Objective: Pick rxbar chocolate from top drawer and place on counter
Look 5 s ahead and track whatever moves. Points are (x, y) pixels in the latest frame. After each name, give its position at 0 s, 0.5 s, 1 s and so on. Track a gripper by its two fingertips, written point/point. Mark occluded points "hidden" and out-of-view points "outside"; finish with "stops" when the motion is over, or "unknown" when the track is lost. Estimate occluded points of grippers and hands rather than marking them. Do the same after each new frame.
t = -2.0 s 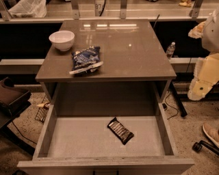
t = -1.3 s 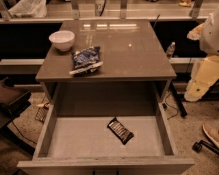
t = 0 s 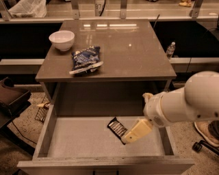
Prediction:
robot gripper: (124, 140)/(145, 96) (117, 139)/(140, 100) (109, 138)/(135, 104) (109, 140)/(134, 106) (108, 142)/(133, 109) (108, 143)/(131, 112) (108, 142)/(129, 117) (108, 140)/(126, 119) (112, 133)/(119, 125) (112, 134)/(120, 126) (110, 132)/(118, 123)

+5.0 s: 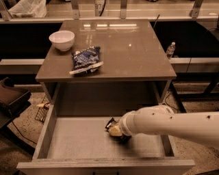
black rxbar chocolate bar: (118, 131) (123, 111) (129, 92) (132, 80) (130, 70) (129, 61) (128, 57) stops
robot gripper: (110, 132)/(118, 123) (114, 112)/(122, 104) (119, 92)/(127, 85) (123, 80)/(129, 73) (121, 70)/(128, 63) (120, 59)/(127, 53) (120, 56)/(127, 51) (119, 55)/(126, 50) (119, 55)/(126, 50) (118, 55)/(126, 49) (117, 55)/(129, 48)

